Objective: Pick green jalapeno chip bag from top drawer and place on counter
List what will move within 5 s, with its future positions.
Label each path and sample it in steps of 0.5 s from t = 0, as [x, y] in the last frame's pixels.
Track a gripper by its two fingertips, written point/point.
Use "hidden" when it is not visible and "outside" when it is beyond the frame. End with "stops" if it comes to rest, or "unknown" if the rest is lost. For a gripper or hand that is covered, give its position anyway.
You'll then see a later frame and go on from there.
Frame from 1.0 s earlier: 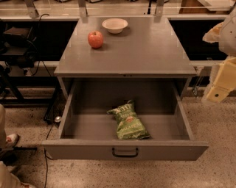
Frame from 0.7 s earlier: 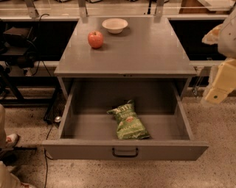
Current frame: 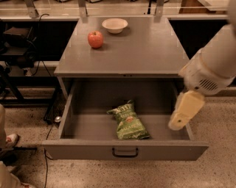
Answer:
green jalapeno chip bag: [129, 122] [129, 122] [129, 122] [129, 122] [129, 122] [129, 122] [129, 122] [127, 123] [122, 122] [121, 114] [135, 106]
robot gripper: [173, 127]/[179, 98] [164, 128]/[171, 102] [154, 130]/[162, 106] [143, 129]/[152, 109] [129, 123]/[139, 106] [120, 120]/[131, 104] [114, 120]/[126, 106] [112, 120]/[122, 109] [112, 116]/[116, 112] [114, 105]/[117, 102] [129, 97]/[132, 94]

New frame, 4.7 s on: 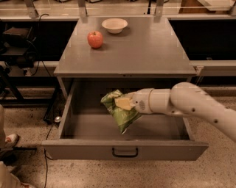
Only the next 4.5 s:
green jalapeno chip bag: [121, 110] [141, 105] [149, 99] [153, 85] [160, 55] [154, 39] [149, 31] [146, 30] [143, 35] [141, 40]
robot gripper: [115, 101]/[118, 98] [136, 96]/[139, 92] [144, 90]/[148, 86] [148, 77]/[152, 72] [156, 49]/[160, 44] [150, 32]/[154, 28] [145, 24]/[150, 20] [140, 23]/[146, 18] [135, 26]/[152, 16] [133, 25]/[161, 9]

